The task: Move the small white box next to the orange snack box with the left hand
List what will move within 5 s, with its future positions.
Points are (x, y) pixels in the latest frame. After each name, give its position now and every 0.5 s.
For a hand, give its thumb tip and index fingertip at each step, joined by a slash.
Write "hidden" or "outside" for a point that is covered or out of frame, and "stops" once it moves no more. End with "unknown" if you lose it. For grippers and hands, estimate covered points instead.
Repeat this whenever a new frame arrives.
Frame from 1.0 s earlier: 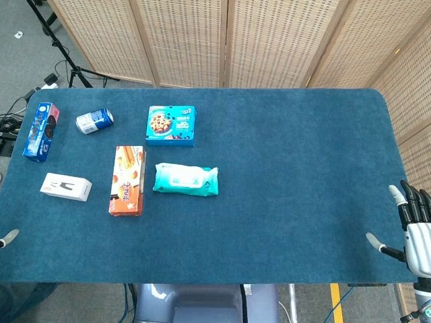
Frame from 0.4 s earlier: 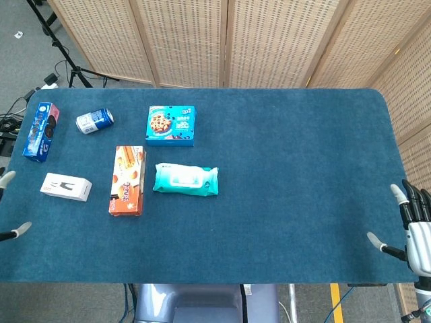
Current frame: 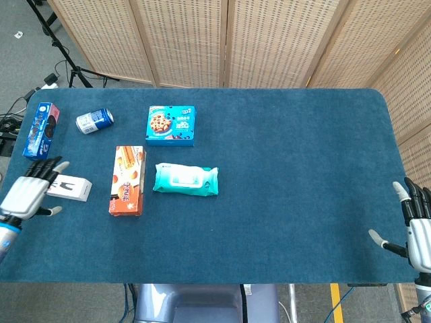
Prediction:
small white box: (66, 187) (66, 187) (66, 190) (71, 187) (80, 196) (91, 210) (92, 213) (83, 216) stops
left robot hand: (61, 208)/(69, 163) (75, 207)/(90, 168) (73, 203)/(82, 179) (79, 199)/(83, 174) (76, 207)/(73, 178) (87, 219)/(85, 192) (91, 224)/(89, 196) (82, 236)/(70, 187) (78, 237)/(75, 186) (78, 231)/(84, 182) (82, 227)/(88, 186)
right robot hand: (370, 230)/(394, 182) (370, 229)/(395, 181) (369, 229)/(393, 181) (370, 229)/(395, 182) (370, 231)/(395, 182) (368, 230)/(393, 182) (370, 230)/(395, 182) (371, 231)/(398, 183) (374, 231)/(401, 182) (377, 229)/(405, 181) (377, 229)/(405, 180)

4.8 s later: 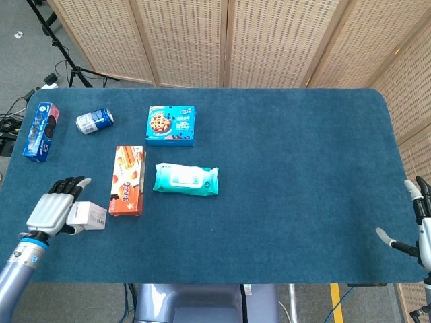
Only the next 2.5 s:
small white box: (86, 215) (85, 214) (97, 215) (113, 232) (114, 240) (112, 238)
left robot hand: (83, 227)/(90, 180) (81, 226)/(84, 195) (86, 227)/(87, 201) (96, 243)/(99, 216) (97, 252)/(102, 215) (95, 252)/(99, 204)

